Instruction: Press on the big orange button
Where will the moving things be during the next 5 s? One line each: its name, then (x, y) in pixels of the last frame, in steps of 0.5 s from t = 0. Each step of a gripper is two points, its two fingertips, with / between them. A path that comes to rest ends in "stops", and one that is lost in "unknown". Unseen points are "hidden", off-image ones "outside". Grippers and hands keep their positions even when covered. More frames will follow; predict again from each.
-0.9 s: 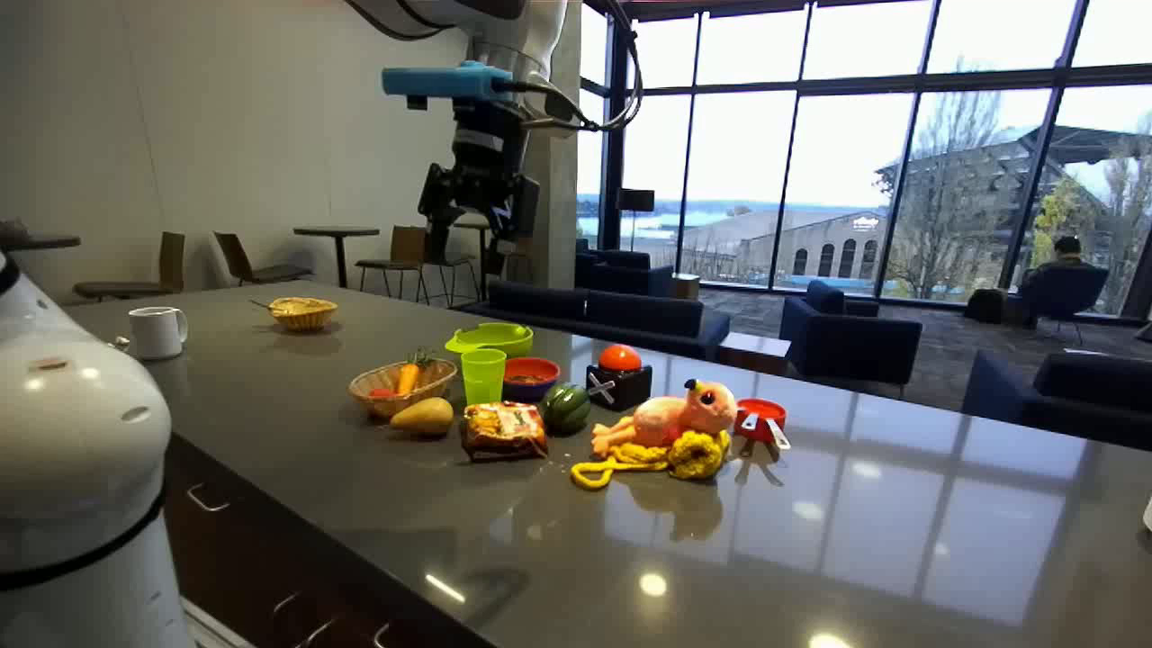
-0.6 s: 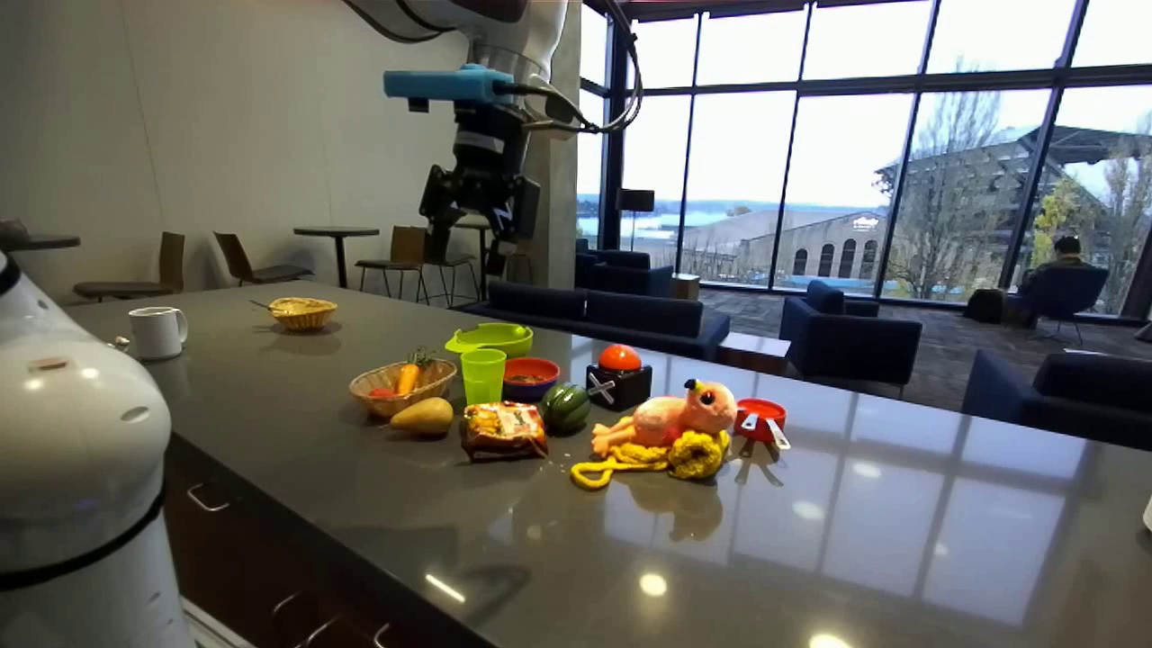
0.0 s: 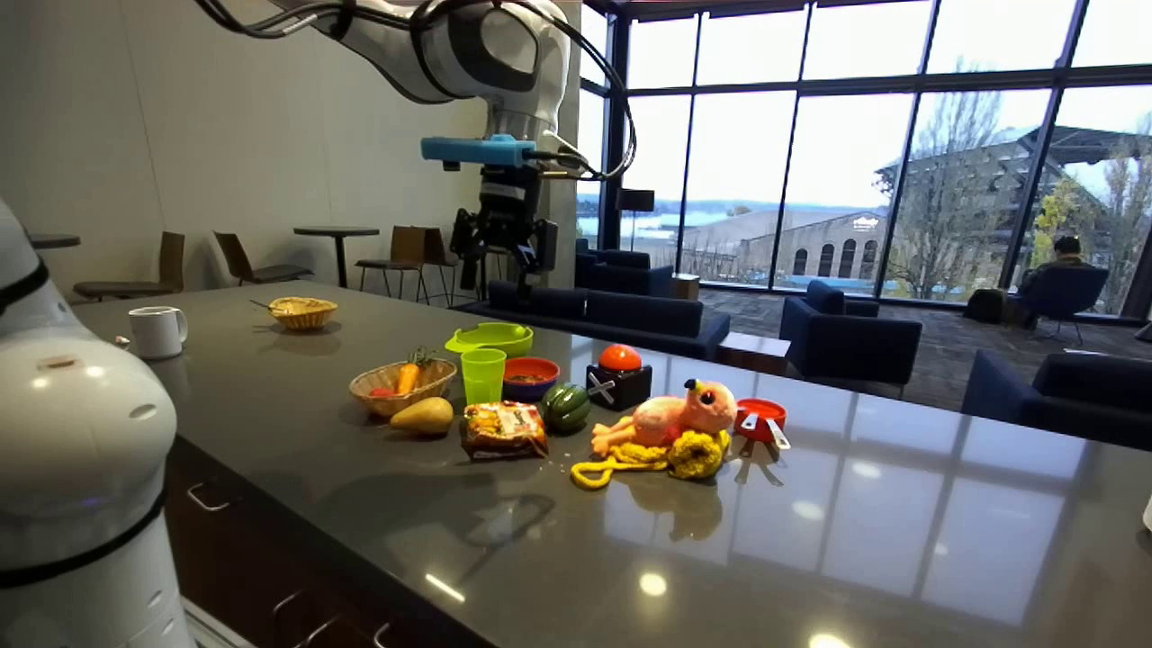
black robot gripper: (466, 288)/(524, 297) (492, 305)/(547, 314) (529, 297)/(578, 304) (564, 310)/(602, 316) (599, 324)/(626, 328) (616, 336)/(623, 338) (619, 344)/(626, 344) (615, 319)/(621, 319) (614, 311)/(619, 311) (616, 332)/(621, 332) (616, 347)/(622, 347)

